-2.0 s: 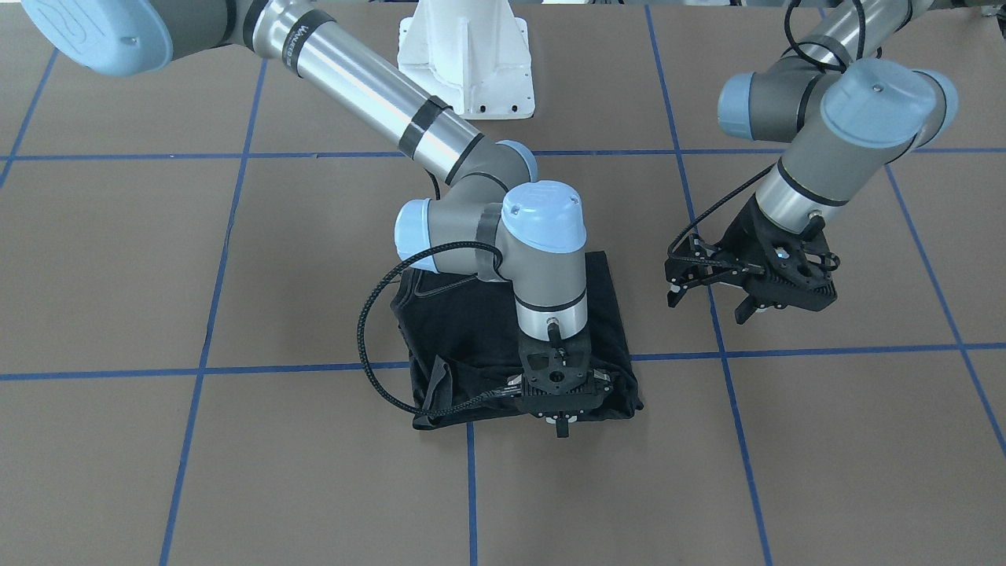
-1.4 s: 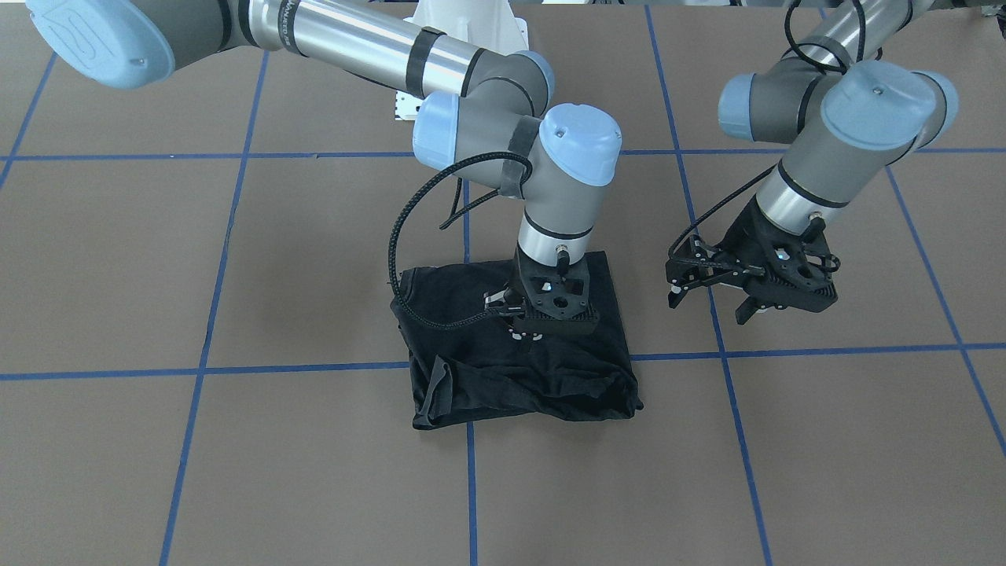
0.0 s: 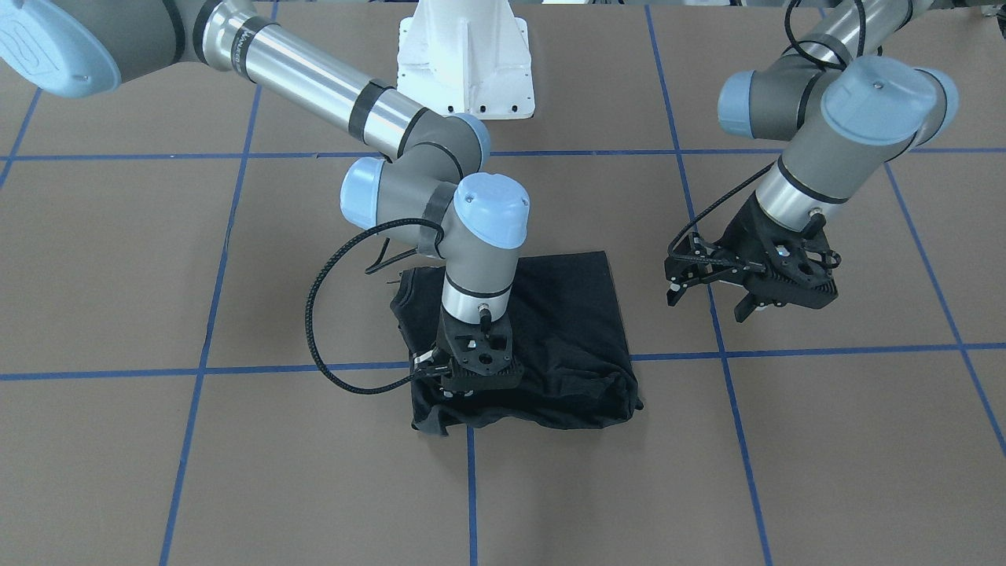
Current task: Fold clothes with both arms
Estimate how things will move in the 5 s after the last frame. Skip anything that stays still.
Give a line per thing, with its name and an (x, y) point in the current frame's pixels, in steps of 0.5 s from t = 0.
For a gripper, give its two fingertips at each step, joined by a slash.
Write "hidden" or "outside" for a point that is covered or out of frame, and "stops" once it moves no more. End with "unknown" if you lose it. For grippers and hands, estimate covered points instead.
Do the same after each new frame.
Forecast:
robot's left gripper: (734, 317)/(672, 301) (734, 316)/(671, 300) (734, 315)/(672, 299) (745, 308)/(683, 293) (787, 287)/(722, 273) (944, 269)/(868, 254) outside/(968, 230) outside outside outside outside
robot's right gripper: (455, 406)/(455, 406) (444, 451)/(444, 451) (450, 450)/(449, 450) (438, 416)/(396, 419) (356, 353)/(285, 364) (237, 305)/(160, 319) (72, 271)/outside outside outside outside outside

